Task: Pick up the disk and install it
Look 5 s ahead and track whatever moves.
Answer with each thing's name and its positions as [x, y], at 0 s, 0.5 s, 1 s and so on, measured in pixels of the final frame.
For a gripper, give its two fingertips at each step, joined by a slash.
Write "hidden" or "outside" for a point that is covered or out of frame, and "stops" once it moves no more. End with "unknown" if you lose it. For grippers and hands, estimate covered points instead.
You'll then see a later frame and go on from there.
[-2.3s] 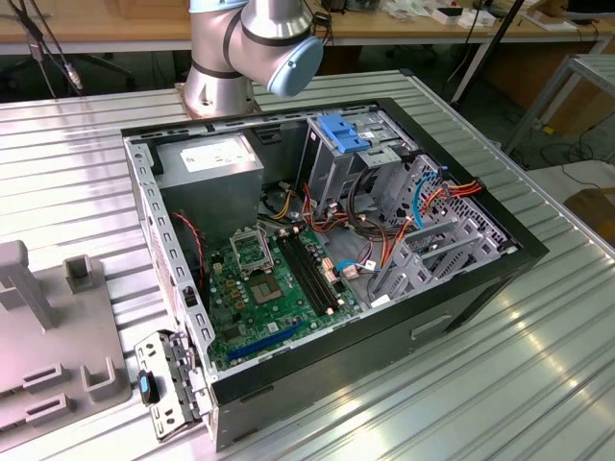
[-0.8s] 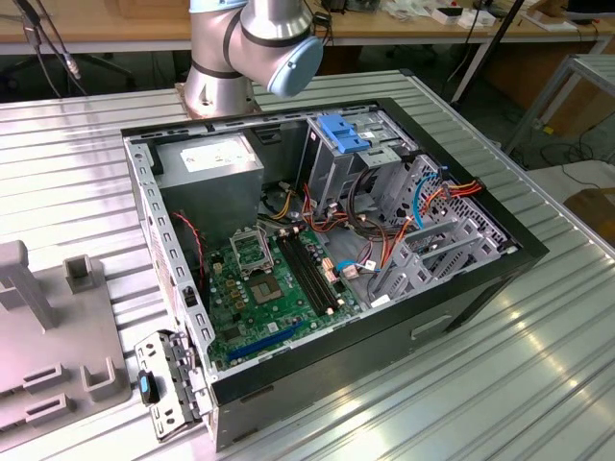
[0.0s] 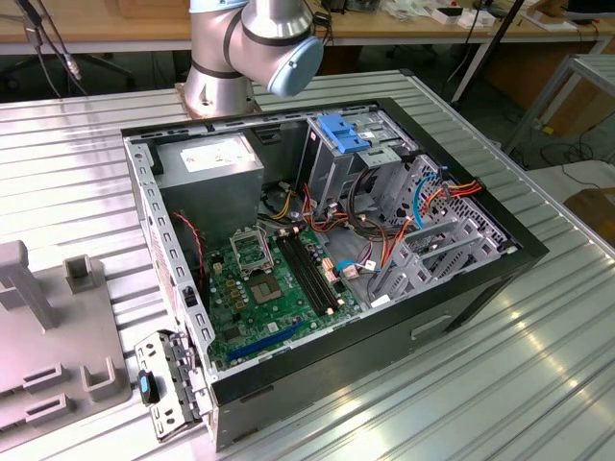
hard disk in blue caddy: hidden hidden hidden hidden [4, 101] [7, 84] [10, 67] [14, 50] [27, 42] [42, 37] [58, 33]

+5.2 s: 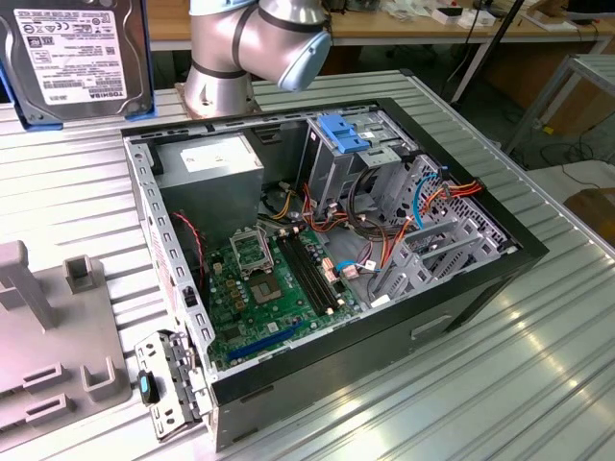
hard disk in blue caddy: [65, 33] [94, 32] [122, 32] [152, 31] [173, 30] [192, 30] [210, 30] [218, 34] [231, 55] [244, 68] [258, 73]
gripper: outside outside outside outside outside outside outside outside outside/[208, 15] [209, 17]/[221, 34] [232, 23]/[245, 39]

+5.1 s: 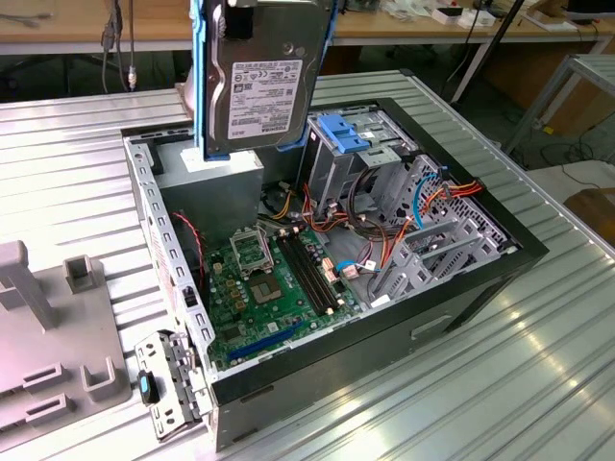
hard disk in blue caddy: [261, 74] [283, 81] [307, 90] [325, 95] [336, 94] [336, 94] [336, 94] [341, 100] [347, 105] [355, 111] [368, 109]
gripper: [235, 23]/[249, 39] [255, 32]/[269, 48] [275, 46]/[290, 64] [307, 50]/[323, 67] [314, 51]/[330, 67] [314, 51]/[330, 67] [314, 51]/[330, 67] [319, 56]/[335, 73] [328, 66]/[345, 83] [335, 69]/[352, 87] [348, 68]/[365, 86]

